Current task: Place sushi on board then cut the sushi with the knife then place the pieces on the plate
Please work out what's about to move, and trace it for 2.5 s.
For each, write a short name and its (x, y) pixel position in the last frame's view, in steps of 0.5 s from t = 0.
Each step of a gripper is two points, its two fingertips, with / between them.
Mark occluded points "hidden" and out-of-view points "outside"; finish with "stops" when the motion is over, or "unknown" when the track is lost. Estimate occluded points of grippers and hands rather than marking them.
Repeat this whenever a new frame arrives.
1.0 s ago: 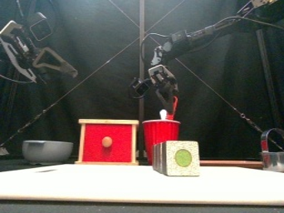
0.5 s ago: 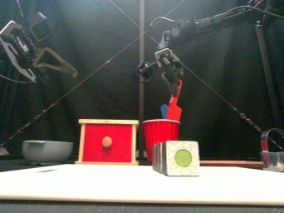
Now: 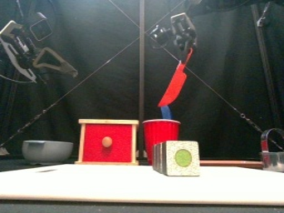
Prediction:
red plastic knife: (176, 81) (172, 67) (169, 57) (169, 65) (170, 89) (166, 95)
left gripper: (77, 75)/(75, 76) (81, 66)/(79, 68) (86, 57)/(84, 59) (90, 48)/(89, 53) (99, 50)/(102, 63) (113, 73)/(118, 92)
right gripper: (182, 63)/(185, 61) (187, 51)/(190, 51) (191, 43)/(194, 44) (198, 54)/(201, 56) (203, 76)/(206, 78) (200, 80)/(204, 83)

